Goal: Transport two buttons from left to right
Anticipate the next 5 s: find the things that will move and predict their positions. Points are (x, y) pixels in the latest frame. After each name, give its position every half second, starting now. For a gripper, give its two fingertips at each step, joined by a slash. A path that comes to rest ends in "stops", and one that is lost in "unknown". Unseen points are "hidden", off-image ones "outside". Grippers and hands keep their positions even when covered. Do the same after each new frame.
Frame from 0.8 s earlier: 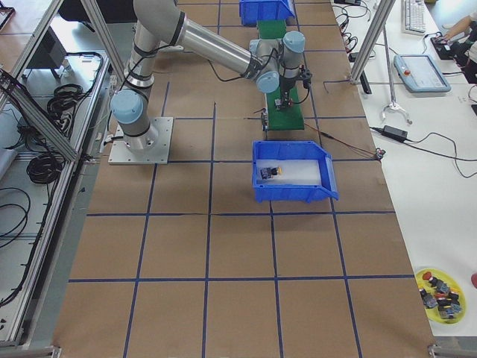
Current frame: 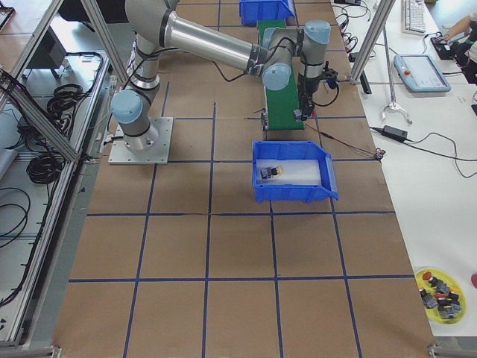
red-capped push button: (303, 114) (307, 139) (311, 163) (307, 165) (306, 168) (306, 171) stops
robot's right gripper: (303, 114)/(305, 120) (315, 141)/(317, 149) (310, 161)/(312, 168) (303, 164)/(304, 172) (301, 168)/(303, 176) (305, 169)/(306, 177) (306, 162)/(309, 178) (304, 143)/(308, 161) (293, 80)/(298, 99) (261, 54)/(262, 71) (254, 48)/(252, 63)

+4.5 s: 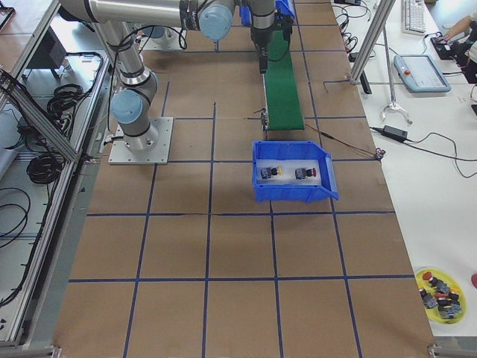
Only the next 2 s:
robot's right gripper: (262, 55)/(263, 72) (254, 48)/(253, 63) stops

